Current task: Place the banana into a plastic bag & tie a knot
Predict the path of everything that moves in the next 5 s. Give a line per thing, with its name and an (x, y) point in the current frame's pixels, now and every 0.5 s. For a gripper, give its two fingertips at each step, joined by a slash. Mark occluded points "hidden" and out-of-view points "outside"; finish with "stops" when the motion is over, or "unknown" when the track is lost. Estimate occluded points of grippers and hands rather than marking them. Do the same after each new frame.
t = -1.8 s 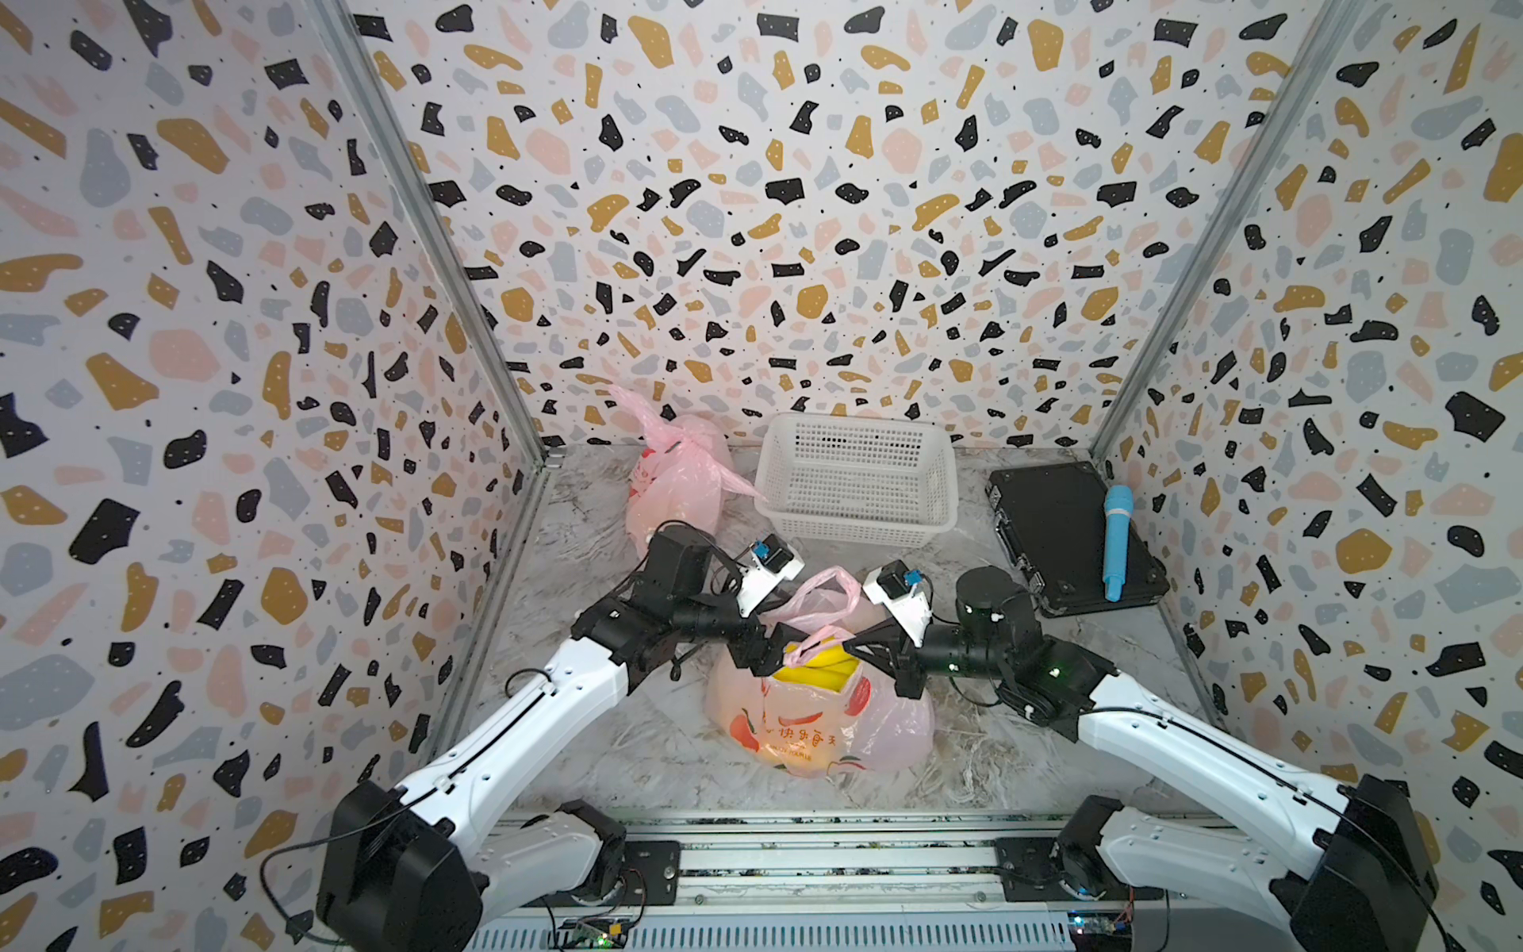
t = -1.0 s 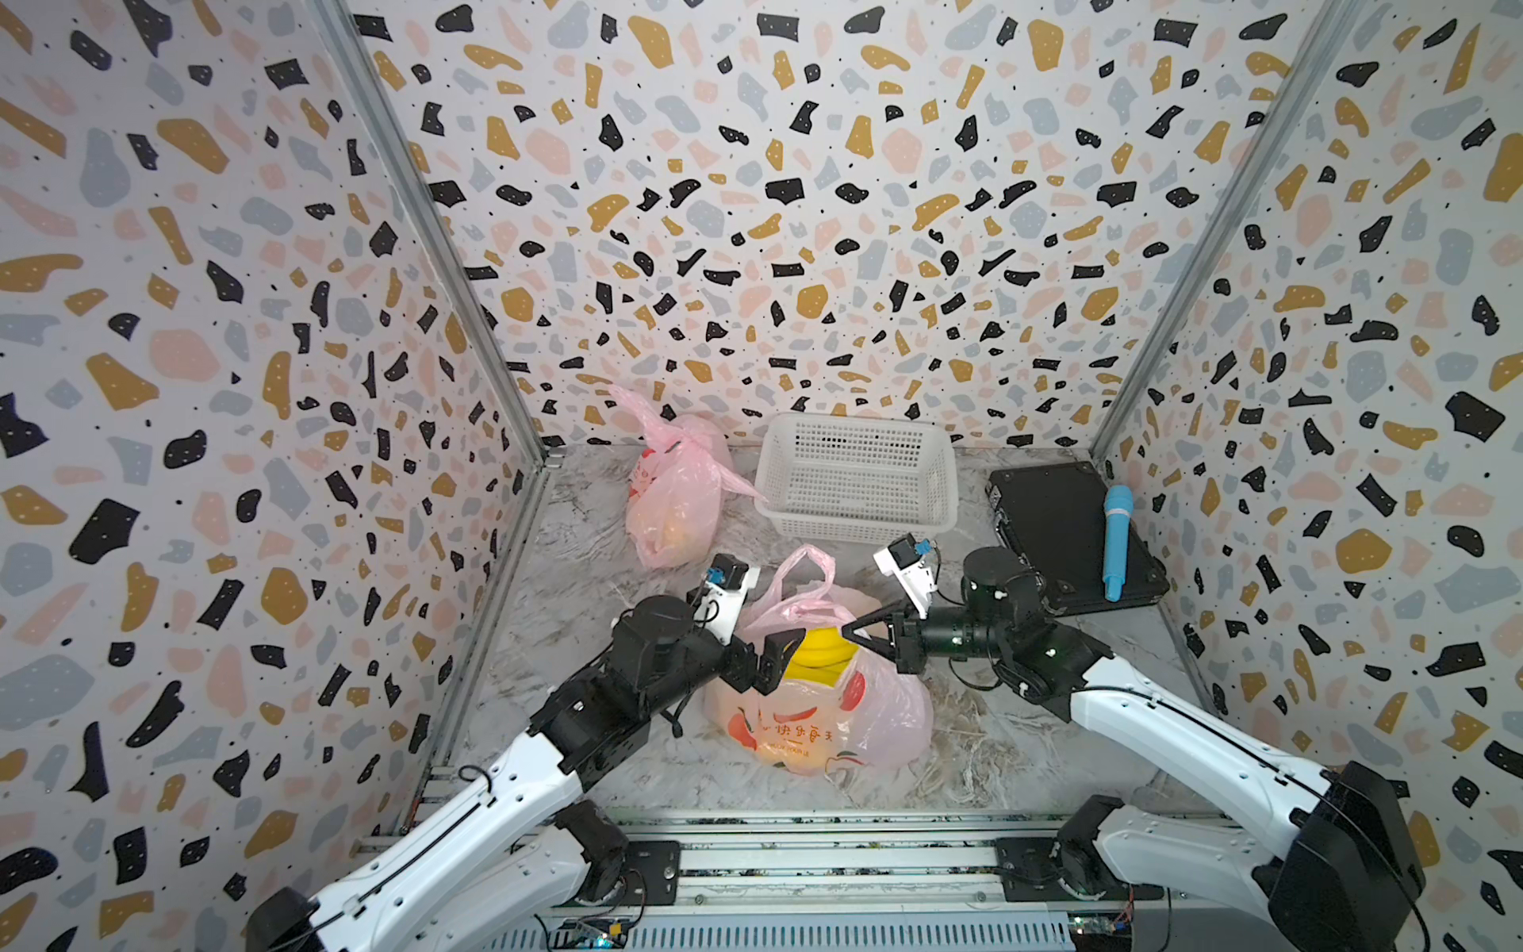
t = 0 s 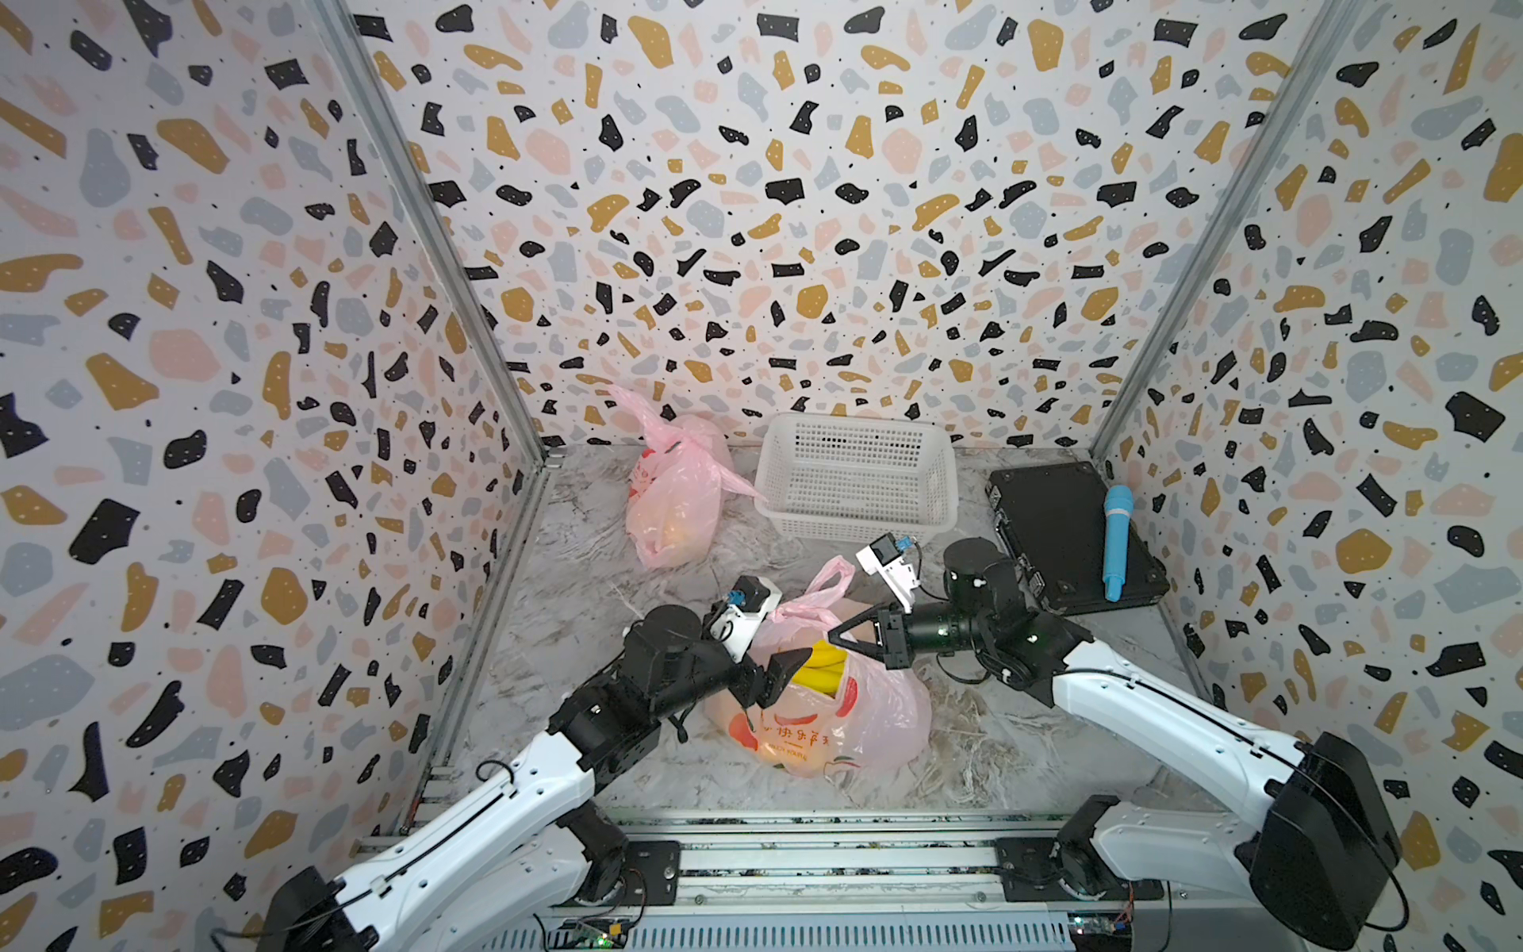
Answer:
robot's left gripper: (771, 611)/(809, 650) (787, 606)/(817, 648) (800, 617)/(819, 648) (804, 617)/(816, 639) (810, 624)/(810, 625) (814, 631)/(814, 632) (821, 628)/(822, 629) (819, 622)/(819, 623) (818, 633)/(818, 634) (811, 634)/(811, 635) (806, 629)/(806, 630)
robot's right gripper: (830, 636)/(830, 636) (829, 640)/(829, 640) (829, 641)/(829, 641) (827, 641)/(827, 640) (827, 644)/(830, 642) (866, 585)/(884, 573) (840, 566)/(855, 566) (828, 594)/(833, 587) (820, 610)/(826, 599) (816, 645)/(825, 625) (837, 627)/(869, 594)

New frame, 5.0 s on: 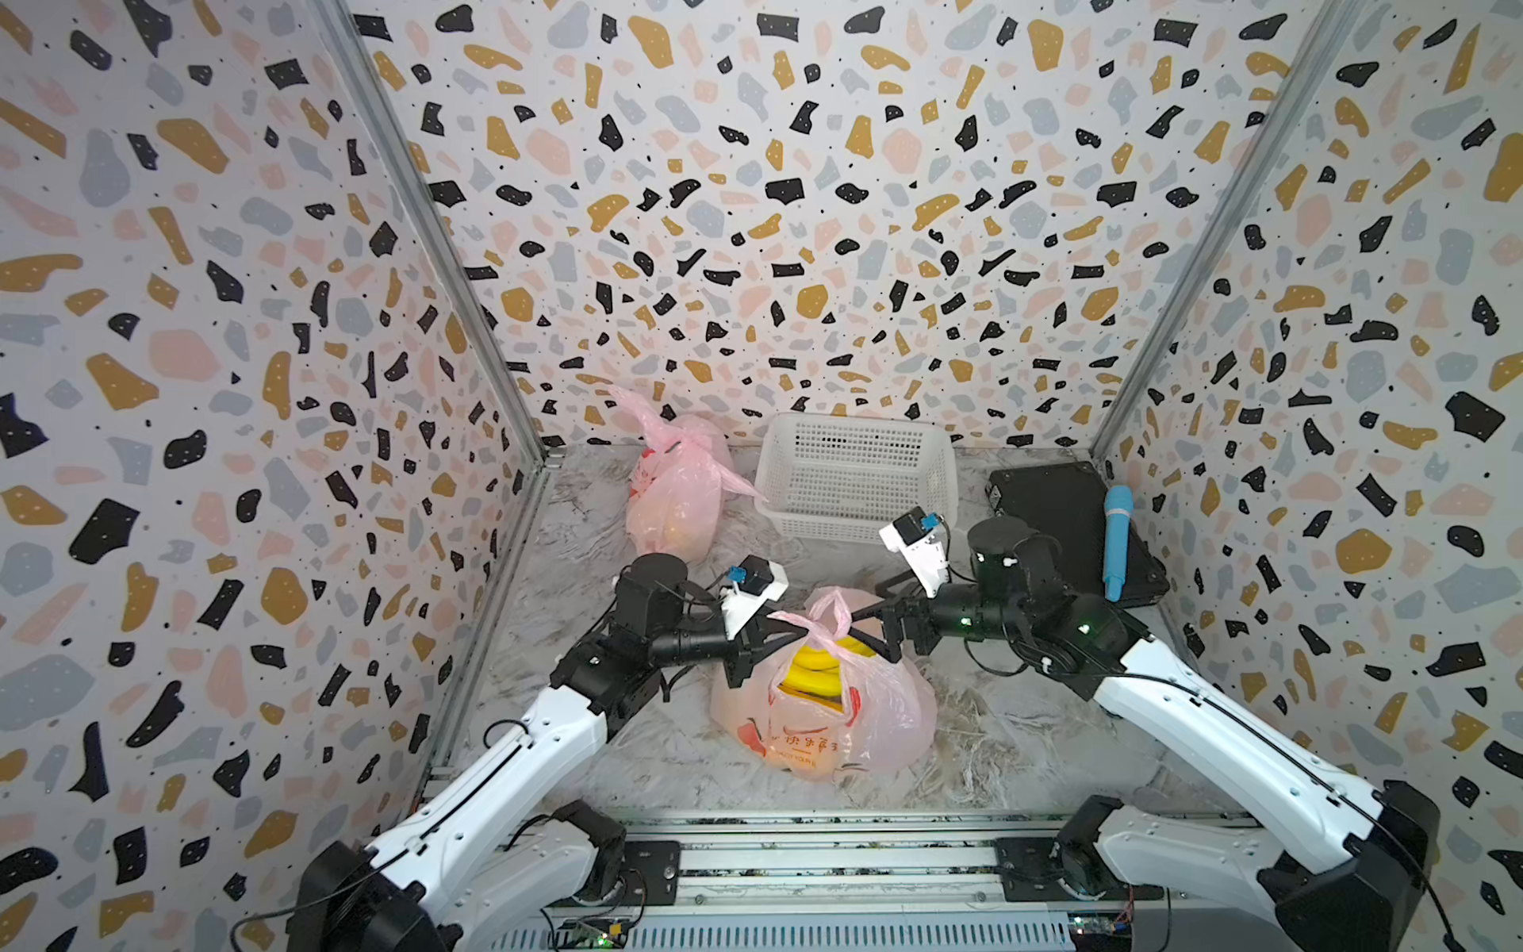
robot's left gripper: (806, 628)/(806, 629) (805, 625)/(806, 627) (808, 626)/(808, 628) (810, 629)/(810, 630) (809, 629)/(810, 630) (809, 631)/(809, 632) (808, 631)/(808, 632) (806, 630)/(806, 631) (757, 587)/(786, 634) (767, 531)/(794, 550) (814, 568)/(829, 590)
robot's right gripper: (841, 621)/(876, 590) (881, 584)/(927, 575) (825, 574)/(848, 572) (803, 605)/(814, 593) (805, 624)/(821, 605) (800, 659)/(820, 629) (804, 663)/(823, 636) (819, 645)/(819, 644) (831, 635)/(832, 634) (835, 620)/(835, 619) (830, 588)/(831, 587)

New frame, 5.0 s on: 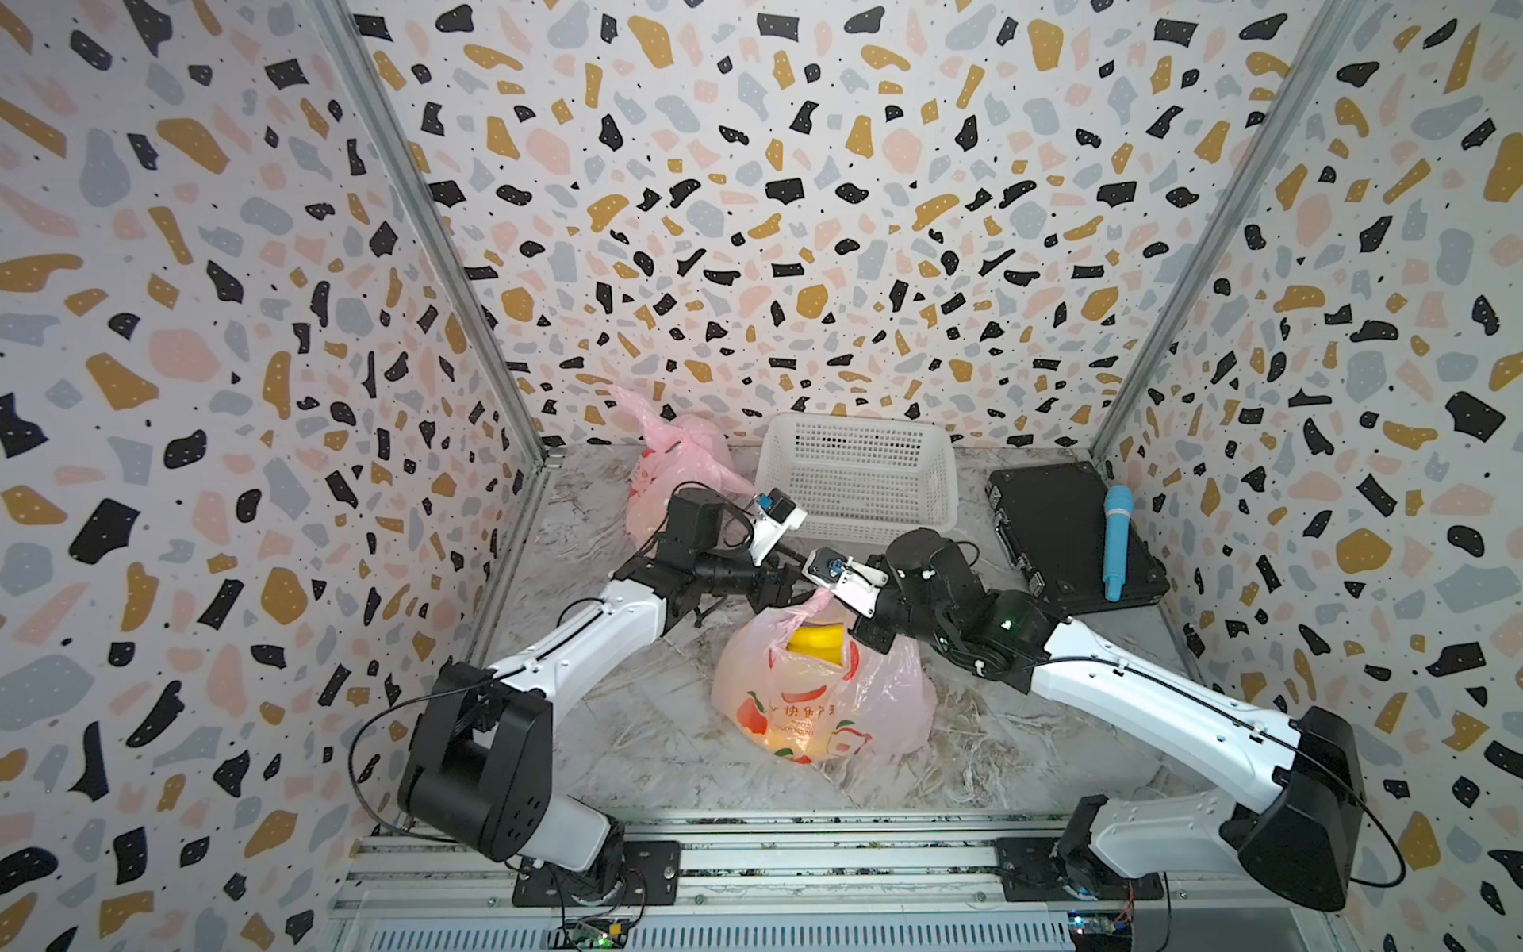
pink plastic bag: (823, 683) (826, 676) (826, 678) (824, 678) (823, 675) (822, 670) (817, 669) (814, 669) (812, 669) (811, 669) (806, 654)
robot's left gripper: (813, 567)/(829, 589) (814, 575)/(826, 598) (807, 578)/(816, 597) (803, 591)/(803, 591) (798, 586)/(799, 587) (791, 581)/(792, 582) (786, 582)/(787, 583) (784, 584)/(784, 585) (783, 585)/(784, 586) (774, 580)/(775, 581) (740, 553)/(741, 554)
robot's right gripper: (831, 590)/(832, 589) (825, 572)/(826, 571) (808, 585)/(808, 584) (799, 582)/(800, 581) (815, 614)/(833, 588) (824, 658)/(843, 630) (782, 651)/(802, 634) (758, 648)/(780, 631) (758, 634)/(776, 622) (776, 634)/(777, 634) (842, 664)/(842, 663)

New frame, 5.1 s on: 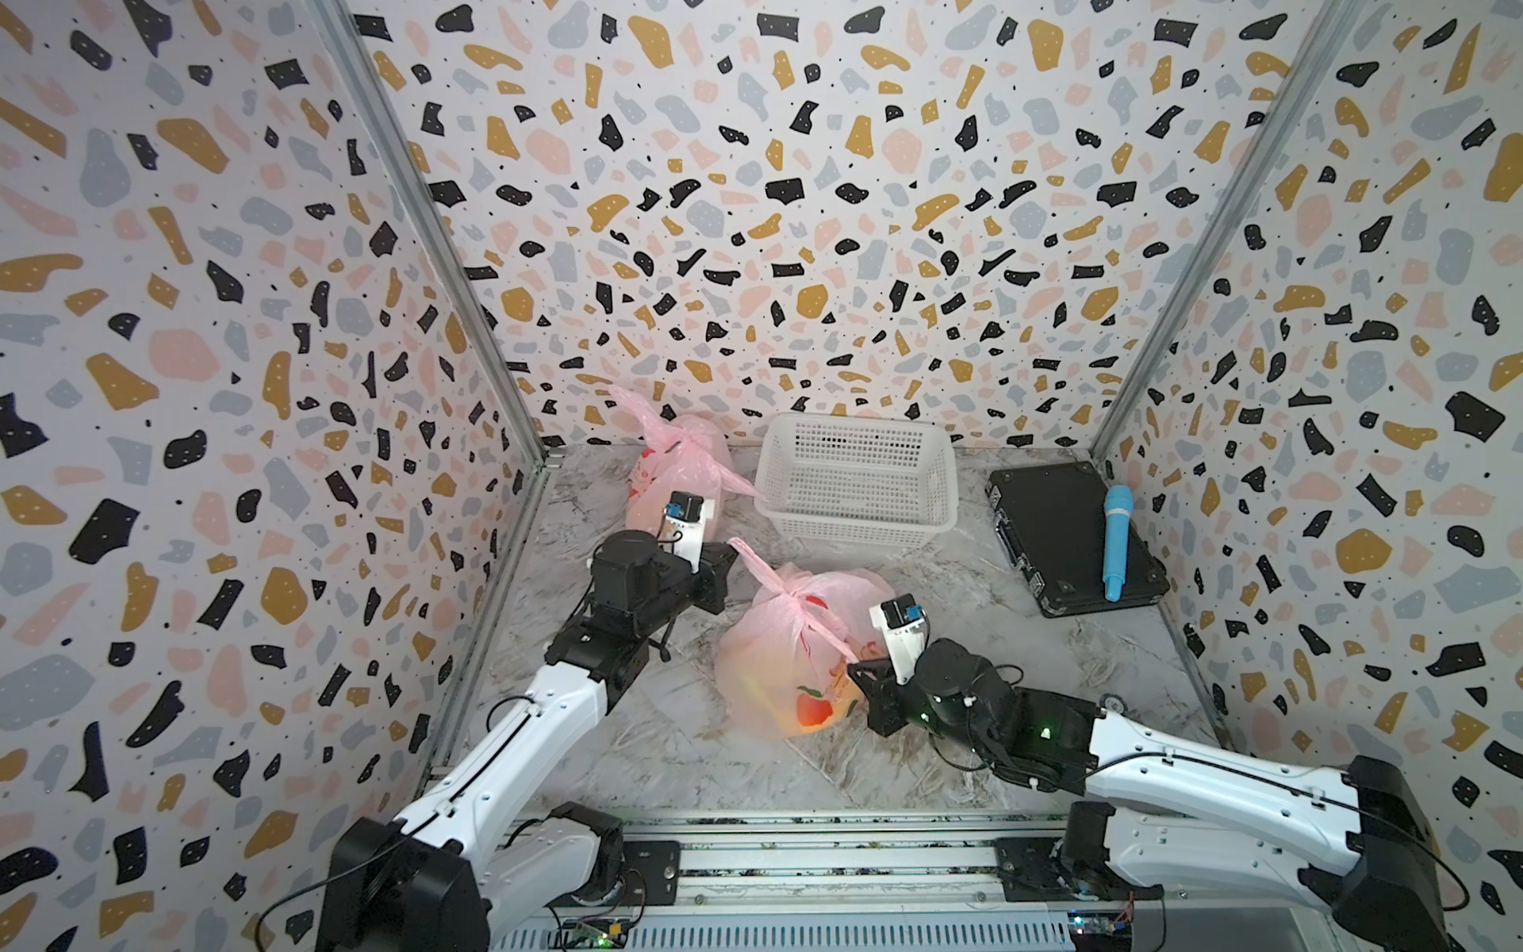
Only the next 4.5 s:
robot's left gripper: (732, 544)/(733, 544) (680, 493)/(681, 493) (649, 526)/(694, 524) (618, 548)/(679, 541) (576, 604)/(641, 583) (572, 620)/(634, 607) (589, 598)/(648, 590) (602, 596)/(661, 594) stops
robot's right gripper: (851, 669)/(852, 669) (903, 703)/(904, 702) (887, 702)/(913, 692) (916, 650)/(977, 627) (982, 585)/(1048, 587) (1042, 597)/(1104, 619) (1053, 570)/(1114, 594) (1037, 598)/(1098, 619) (1017, 610)/(1077, 618) (1013, 587)/(1073, 593)

